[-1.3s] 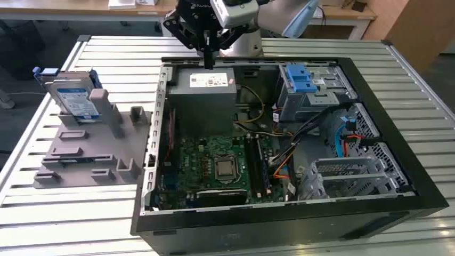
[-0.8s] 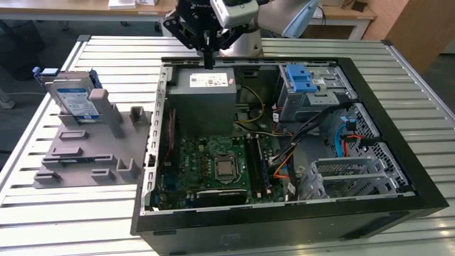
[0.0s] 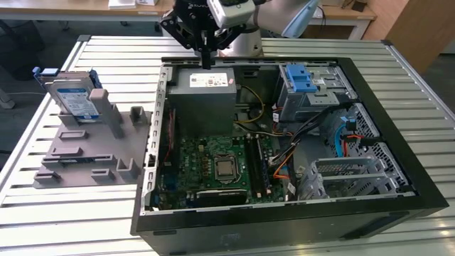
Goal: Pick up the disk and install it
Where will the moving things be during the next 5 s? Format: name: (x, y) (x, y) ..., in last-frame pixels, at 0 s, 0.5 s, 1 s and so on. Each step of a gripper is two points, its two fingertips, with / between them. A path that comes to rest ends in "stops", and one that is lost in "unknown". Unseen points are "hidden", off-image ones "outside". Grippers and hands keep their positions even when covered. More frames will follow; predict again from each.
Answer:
gripper: (208, 68)/(207, 68) (207, 68)/(207, 68) (206, 68)/(206, 68) (204, 68)/(204, 68) (202, 68)/(202, 68) (201, 69)/(201, 69) (200, 69)/(200, 69) (199, 69)/(198, 69) (198, 69)/(197, 69) stops

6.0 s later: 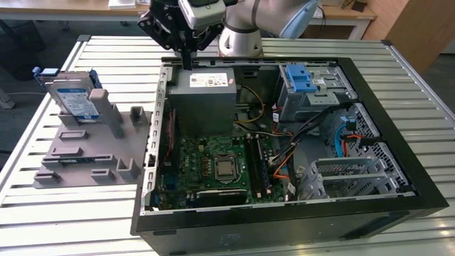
gripper: (190, 69)/(189, 69) (186, 68)/(186, 68) (182, 68)/(182, 67) (178, 68)/(178, 68) (175, 68)/(175, 68) (175, 68)/(175, 68) (173, 68)/(173, 68) (169, 67)/(169, 67) (167, 67)/(167, 67) (164, 67)/(164, 67) (162, 67)/(161, 67)

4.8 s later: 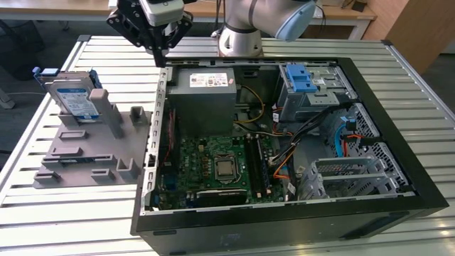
gripper: (163, 67)/(162, 67) (160, 67)/(160, 67) (158, 67)/(158, 67) (156, 67)/(156, 67) (154, 66)/(154, 66) (151, 66)/(151, 66) (147, 66)/(147, 66) (143, 65)/(143, 65) (139, 65)/(139, 65) (135, 65)/(135, 65) (132, 64)/(132, 64)

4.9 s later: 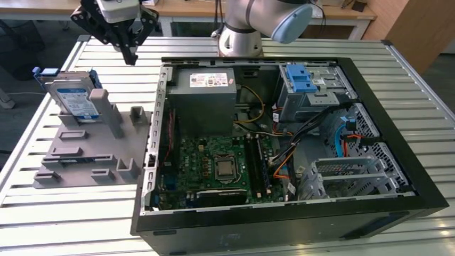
gripper: (133, 65)/(132, 65) (130, 64)/(129, 64) (127, 64)/(126, 64) (123, 64)/(123, 64) (120, 64)/(120, 64) (117, 64)/(117, 64) (114, 63)/(113, 63) (110, 63)/(110, 63) (107, 63)/(107, 63) (104, 62)/(103, 62) (100, 62)/(100, 62)

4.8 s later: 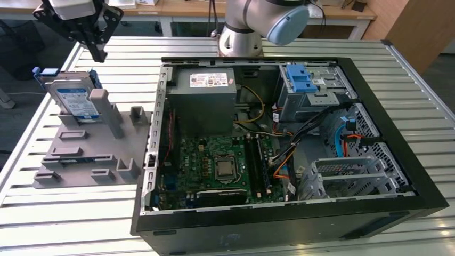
gripper: (102, 62)/(101, 62) (98, 62)/(98, 62) (93, 61)/(93, 61) (87, 61)/(87, 61) (81, 60)/(81, 60) (76, 60)/(76, 60) (71, 59)/(70, 59) (65, 59)/(65, 59) (60, 58)/(59, 58) (54, 58)/(53, 58) (48, 57)/(47, 57)

